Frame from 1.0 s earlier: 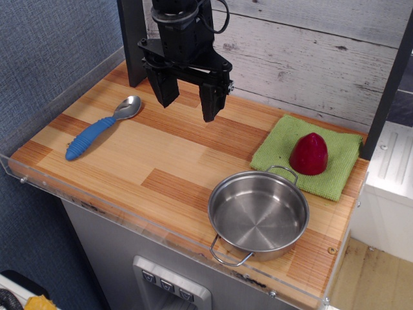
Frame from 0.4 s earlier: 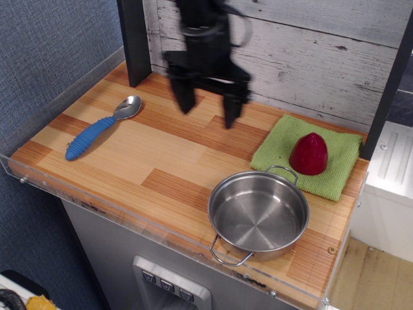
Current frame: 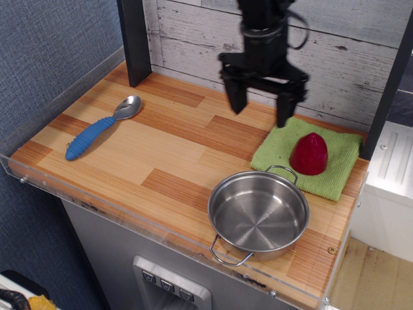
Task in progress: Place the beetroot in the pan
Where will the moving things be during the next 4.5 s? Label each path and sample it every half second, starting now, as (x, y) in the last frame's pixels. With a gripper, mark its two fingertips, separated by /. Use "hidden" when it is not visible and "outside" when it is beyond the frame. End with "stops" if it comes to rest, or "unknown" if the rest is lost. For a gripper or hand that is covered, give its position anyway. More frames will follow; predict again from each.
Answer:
dark red beetroot: (309, 154) (309, 154) (309, 154) (308, 154) (305, 155) (299, 147) (288, 141) (273, 184) (259, 226) (259, 226)
green cloth: (307, 156) (307, 156) (307, 156) (307, 156) (305, 156) (301, 163) stops
black robot gripper: (237, 113)/(281, 127) (266, 110)/(310, 123) (276, 125)/(320, 141) (275, 145)/(318, 162) (280, 160)/(314, 174) (271, 153)/(308, 166) (257, 148)/(297, 163) (241, 190)/(281, 208) (228, 229)/(265, 248) (227, 208)/(273, 232)

